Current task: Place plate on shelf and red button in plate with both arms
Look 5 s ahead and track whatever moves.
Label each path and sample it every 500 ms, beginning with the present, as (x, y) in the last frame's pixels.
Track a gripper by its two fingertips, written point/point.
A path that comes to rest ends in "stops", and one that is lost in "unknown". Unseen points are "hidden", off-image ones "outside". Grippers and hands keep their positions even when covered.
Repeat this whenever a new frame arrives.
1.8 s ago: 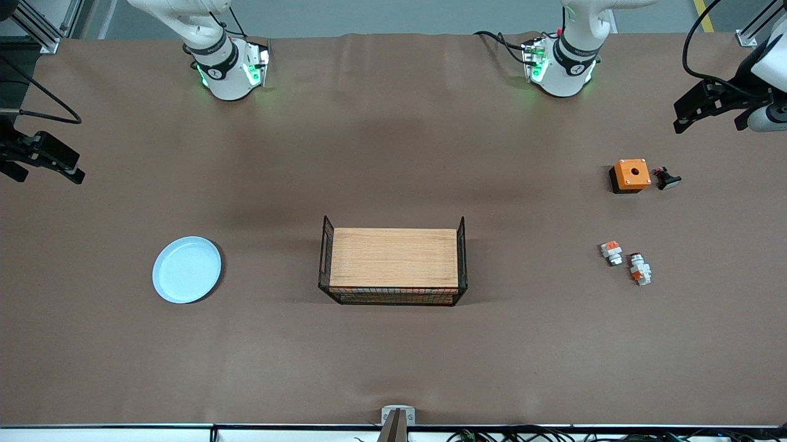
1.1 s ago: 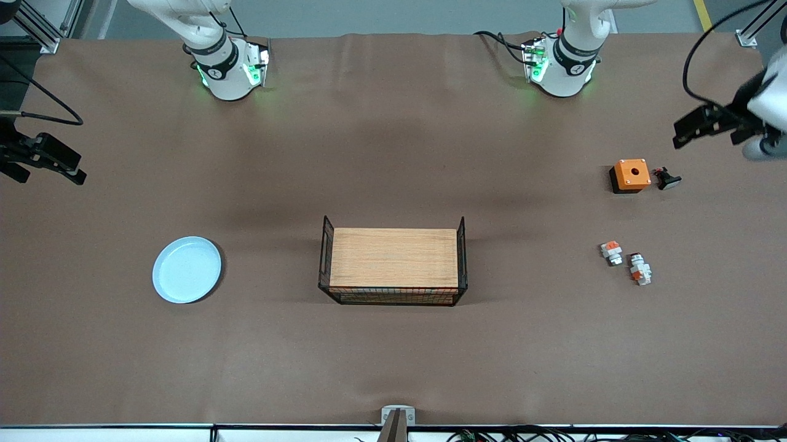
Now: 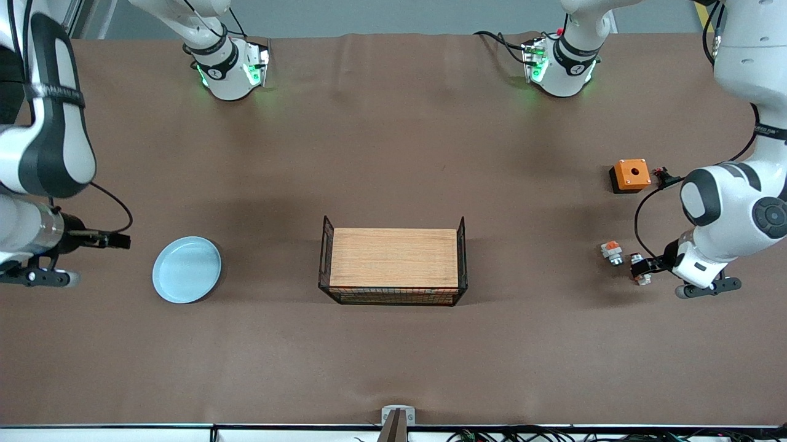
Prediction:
light blue plate: (187, 270) (187, 270) (187, 270) (187, 270) (187, 270) (191, 271) (188, 267) (190, 247) (224, 194) (301, 172) (375, 186)
red button with white body: (639, 269) (651, 264) (663, 258) (676, 252) (691, 241) (690, 241) (687, 236) (683, 233) (675, 230) (669, 230) (664, 231)
robot's left gripper: (636, 274)/(667, 268) (631, 275)/(651, 271) (647, 276)/(658, 274) (667, 255)/(682, 254) (682, 246)/(698, 246) (681, 246)/(697, 246) (679, 241)/(695, 241) (673, 238)/(689, 237) (667, 236)/(683, 235) (660, 235)/(676, 235) (656, 236)/(671, 236)
robot's right gripper: (85, 240)/(126, 244) (111, 267)/(147, 270) (122, 264)/(155, 268) (135, 263)/(165, 267) (151, 264)/(167, 267) (162, 265)/(165, 266) (158, 269)/(159, 269) (146, 245)/(147, 245) (179, 172)/(180, 173) (280, 132)/(281, 133) (364, 146)/(365, 147)

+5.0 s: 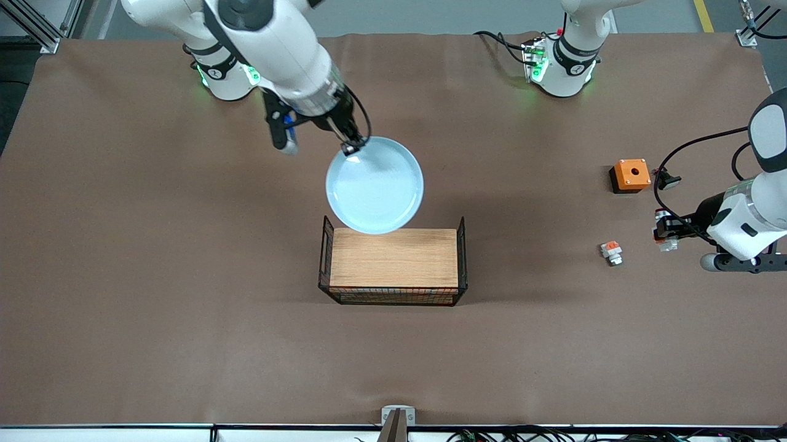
light blue plate: (375, 185) (393, 217) (393, 233) (391, 245) stops
red button with white body: (664, 231) (661, 231) (659, 231) (656, 232) (651, 232) (642, 231) (617, 228) (570, 224) (508, 226) (444, 230) (401, 236)
robot's left gripper: (657, 236)/(672, 236) (653, 236)/(669, 236) (652, 235)/(667, 235) (645, 236)/(660, 235) (644, 239)/(659, 237) (634, 239)/(649, 237) (619, 235)/(633, 232) (563, 231)/(577, 226) (503, 233)/(516, 226) (433, 232)/(444, 225) (398, 245)/(407, 236)
robot's right gripper: (363, 145)/(363, 146) (385, 178)/(385, 179) (386, 195)/(387, 196) (385, 208)/(385, 209) (384, 213)/(385, 223) (380, 199)/(385, 232) (350, 143)/(364, 180) (246, 105)/(275, 138) (153, 114)/(189, 136) (88, 138)/(128, 150) (58, 142)/(104, 150)

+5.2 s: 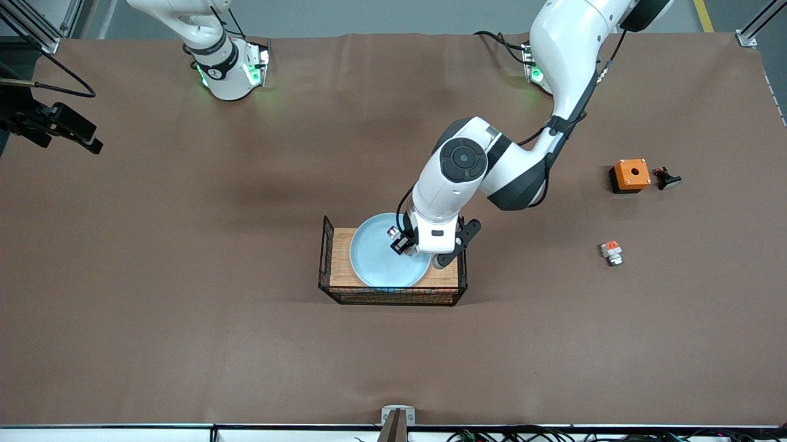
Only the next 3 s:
robot's left gripper: (400, 249)/(410, 239) (411, 263)/(437, 236) (523, 247)/(560, 222) (640, 216)/(687, 204) (673, 172)/(724, 164) (672, 143)/(725, 135) (664, 133)/(716, 125)
robot's right gripper: (52, 143)/(99, 149) (49, 156)/(96, 161) (31, 167)/(80, 173) stops

